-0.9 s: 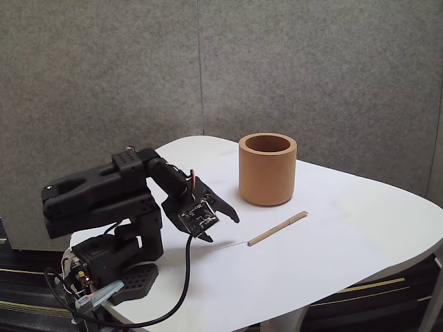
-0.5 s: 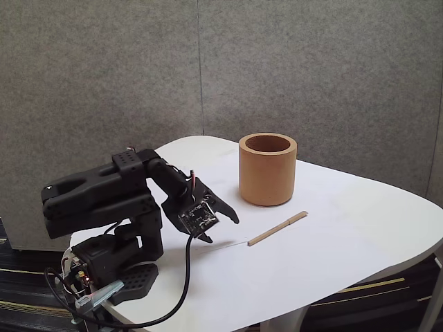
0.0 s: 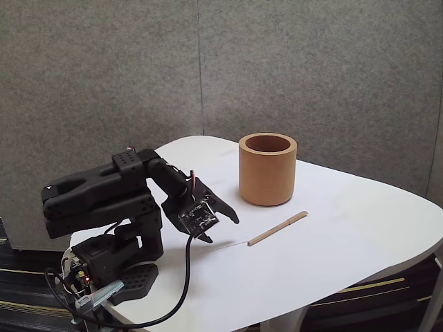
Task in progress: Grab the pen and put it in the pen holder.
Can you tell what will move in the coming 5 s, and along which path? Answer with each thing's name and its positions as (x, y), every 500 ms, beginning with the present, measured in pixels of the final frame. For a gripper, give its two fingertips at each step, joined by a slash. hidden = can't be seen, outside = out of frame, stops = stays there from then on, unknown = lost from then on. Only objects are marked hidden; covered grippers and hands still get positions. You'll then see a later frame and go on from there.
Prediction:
tan pen: (278, 228) (278, 228) (278, 228) (278, 228) (278, 228) (278, 228) (273, 227) (269, 225) (272, 230) (285, 192) (292, 149)
gripper: (212, 243)/(228, 249) (228, 208)/(244, 211) (270, 199)/(278, 211) (265, 235)/(270, 248) (267, 225)/(274, 237) (265, 229)/(272, 241) (263, 234)/(271, 245) (264, 233)/(264, 233) (271, 240)/(271, 240) (284, 216)/(284, 216) (293, 146)/(293, 146)

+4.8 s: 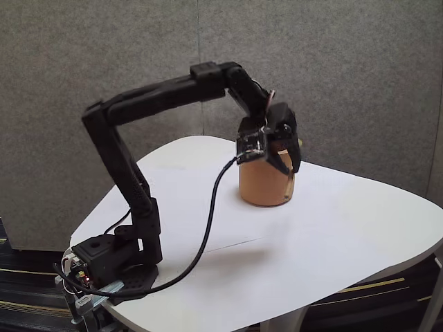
tan pen: (293, 169) (290, 117) (288, 65) (283, 106) (278, 139) (276, 149) (276, 152) stops
gripper: (294, 175)/(294, 175) (316, 91)/(316, 91) (290, 46)/(290, 46) (287, 108)/(287, 107) (277, 142)/(278, 142) (271, 141)/(272, 139) (274, 134)/(281, 113) (281, 84)/(284, 63) (249, 69)/(251, 46) (232, 131)/(249, 117) (206, 220)/(227, 223)

